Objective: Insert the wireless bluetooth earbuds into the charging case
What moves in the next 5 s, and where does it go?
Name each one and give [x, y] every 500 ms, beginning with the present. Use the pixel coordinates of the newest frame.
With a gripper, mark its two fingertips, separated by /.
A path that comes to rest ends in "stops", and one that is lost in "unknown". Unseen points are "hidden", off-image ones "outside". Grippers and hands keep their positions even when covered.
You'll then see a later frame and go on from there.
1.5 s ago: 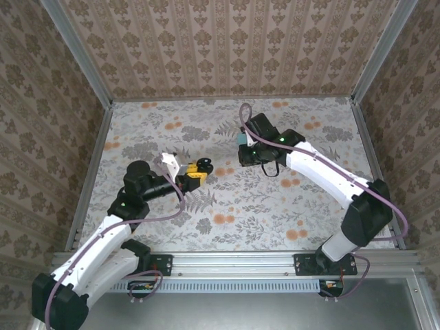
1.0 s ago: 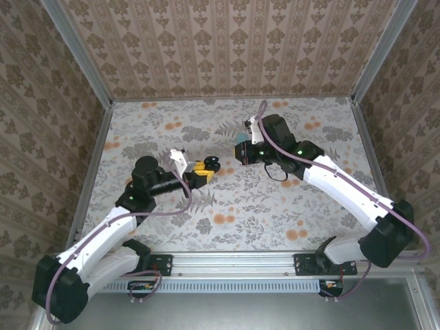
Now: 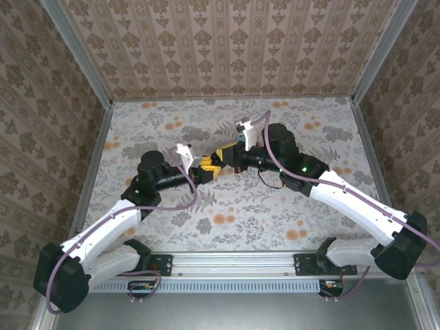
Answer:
robot's right gripper: [219, 151]/[220, 151] [216, 154]/[217, 154] [216, 157]/[216, 156] [215, 158]/[216, 157] [215, 159]/[218, 157] [216, 159]/[221, 155] [225, 156]/[231, 152] [259, 142]/[267, 142] [275, 138]/[281, 140] [272, 139]/[277, 142] [269, 146]/[273, 147]

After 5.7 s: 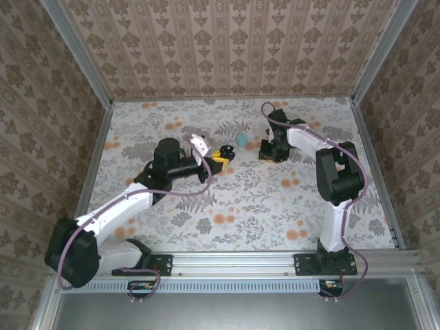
black charging case: [227, 153] [233, 141] [236, 142] [238, 143] [239, 142] [239, 142] [237, 141] [232, 143] [225, 142] stops
black wireless earbud: [231, 155] [238, 144] [240, 145] [242, 145] [243, 144] [243, 144] [241, 144] [236, 145] [230, 144] stops
black wireless earbud: hidden [295, 142] [295, 142] [295, 142] [295, 142] [295, 142] [295, 142] [295, 142] [295, 142] [291, 150] [276, 166]
robot's left gripper: [225, 157]/[227, 160] [233, 146]/[235, 149] [234, 145]/[236, 148] [237, 145]/[238, 148] [237, 145]/[239, 148] [237, 145]/[239, 148] [236, 145]/[238, 148] [230, 147]/[232, 150] [224, 146]/[226, 149] stops
robot's right gripper: [263, 159]/[267, 160] [280, 133]/[287, 135] [285, 134]/[293, 136] [286, 136]/[296, 136] [287, 142]/[297, 139] [289, 141]/[299, 138] [288, 140]/[299, 139] [289, 140]/[299, 143] [292, 138]/[297, 141] [288, 147]/[291, 149] [271, 164]/[274, 166]

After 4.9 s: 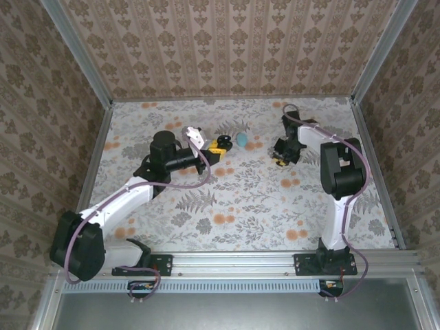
black charging case: [224, 143] [223, 148] [223, 153] [223, 156] [221, 158] stops
black wireless earbud: [228, 145] [227, 151] [227, 155] [227, 158] [225, 160] stops
black wireless earbud: [280, 164] [261, 177] [261, 177] [261, 177] [261, 176] [261, 176] [259, 173] [256, 170] [254, 172] [252, 173] [252, 179]
robot's left gripper: [223, 147]/[224, 150] [221, 152]/[223, 155] [222, 156]/[224, 159] [221, 160]/[223, 163] [220, 162]/[221, 166] [219, 162]/[221, 166] [219, 162]/[220, 166] [218, 162]/[220, 166] [219, 163]/[220, 167] stops
robot's right gripper: [276, 161]/[279, 163] [255, 168]/[263, 172] [268, 169]/[274, 172] [260, 180]/[263, 181] [260, 175]/[266, 177] [259, 176]/[266, 180] [260, 175]/[266, 178] [257, 169]/[260, 170] [258, 168]/[261, 168] [252, 164]/[255, 163] [253, 185]/[258, 181]

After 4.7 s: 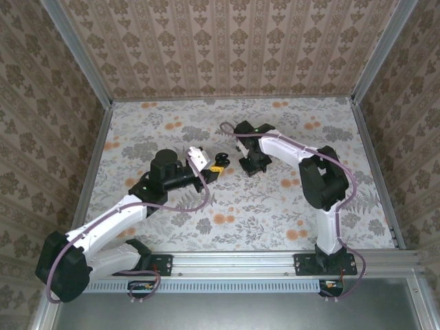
black wireless earbud: [251, 174] [252, 182] [252, 185] [252, 185] [251, 185] [248, 185] [251, 185] [253, 185] stops
robot's right gripper: [251, 173]/[255, 171] [251, 185]/[259, 179] [250, 181]/[260, 184] [248, 180]/[255, 183] [249, 182]/[254, 183] [247, 183]/[251, 184] [243, 176]/[246, 175] [252, 186]/[259, 181] [253, 179]/[263, 179] [250, 181]/[259, 185] [252, 183]/[258, 186]

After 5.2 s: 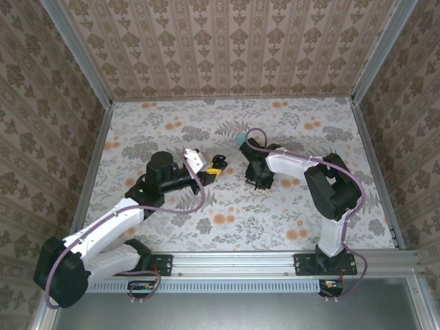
black charging case: [219, 163] [219, 163] [219, 162] [220, 160] [221, 158] [221, 155] [220, 153] [218, 152] [218, 151] stops
black wireless earbud: [256, 186] hidden hidden hidden hidden hidden hidden hidden hidden hidden [215, 151]
robot's left gripper: [217, 166]/[219, 170] [217, 167]/[219, 170] [217, 166]/[219, 169] [218, 163]/[220, 166] [220, 163]/[222, 166] [221, 158]/[223, 161] [220, 156]/[222, 159] [219, 155]/[221, 158] [218, 155]/[220, 157] stops
robot's right gripper: [252, 183]/[258, 186] [254, 184]/[257, 185] [251, 174]/[255, 174] [245, 155]/[249, 156] [236, 147]/[240, 147] [228, 144]/[231, 143] [223, 147]/[226, 146] [220, 149]/[224, 148] [218, 152]/[223, 149] [216, 152]/[228, 147] [222, 142]/[234, 139]

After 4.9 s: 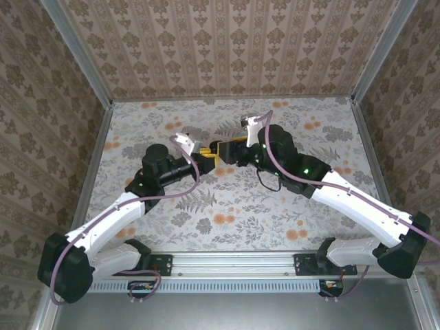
black charging case: [216, 148] [216, 149] [216, 149] [217, 149] [218, 151] [219, 153] [221, 155] [224, 157] [227, 158] [226, 156] [225, 155]
robot's left gripper: [217, 153]/[219, 155] [216, 152]/[218, 155] [216, 153]/[218, 156] [216, 153]/[218, 156] [216, 153]/[218, 156] [217, 154]/[219, 156] [222, 162]/[223, 166] [226, 162]/[226, 166] [226, 161]/[227, 164] [226, 158]/[227, 161] [215, 150]/[217, 153]
robot's right gripper: [220, 144]/[233, 141] [219, 149]/[228, 148] [222, 152]/[228, 151] [224, 150]/[229, 149] [225, 149]/[230, 148] [226, 148]/[230, 148] [233, 137]/[240, 138] [222, 147]/[227, 148] [220, 152]/[225, 152] [227, 152]/[232, 150] [245, 151]/[258, 145]

